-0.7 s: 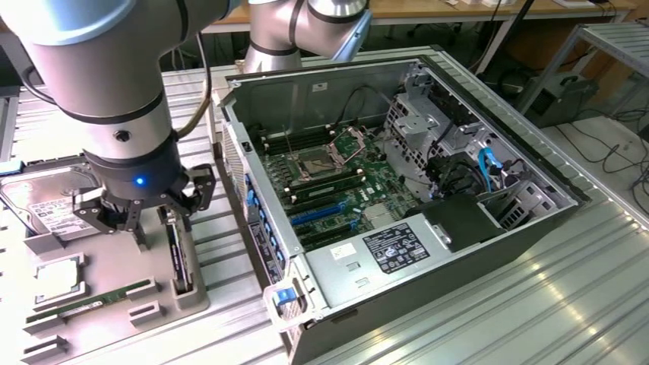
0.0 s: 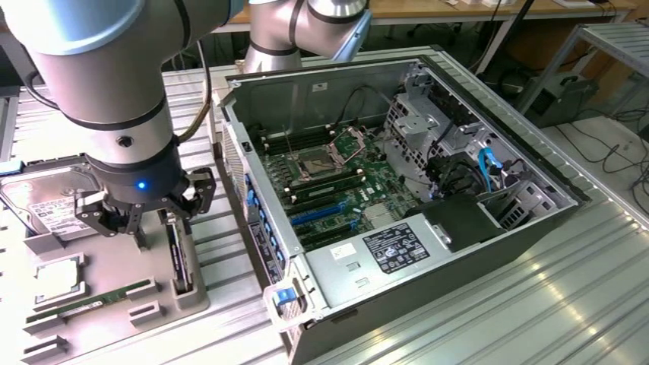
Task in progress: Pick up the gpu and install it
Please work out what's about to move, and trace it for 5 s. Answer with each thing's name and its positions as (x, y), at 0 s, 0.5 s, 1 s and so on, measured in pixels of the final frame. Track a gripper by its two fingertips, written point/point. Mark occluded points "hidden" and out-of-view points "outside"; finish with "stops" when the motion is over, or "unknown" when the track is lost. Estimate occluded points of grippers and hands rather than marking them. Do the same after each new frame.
gripper: (186, 230)/(145, 241) (186, 233)/(145, 243) (186, 236)/(146, 247) (187, 240)/(147, 250) (187, 242)/(148, 253) (187, 245)/(149, 256) (190, 245)/(152, 255) (191, 245)/(153, 255) (194, 247)/(156, 257) stops

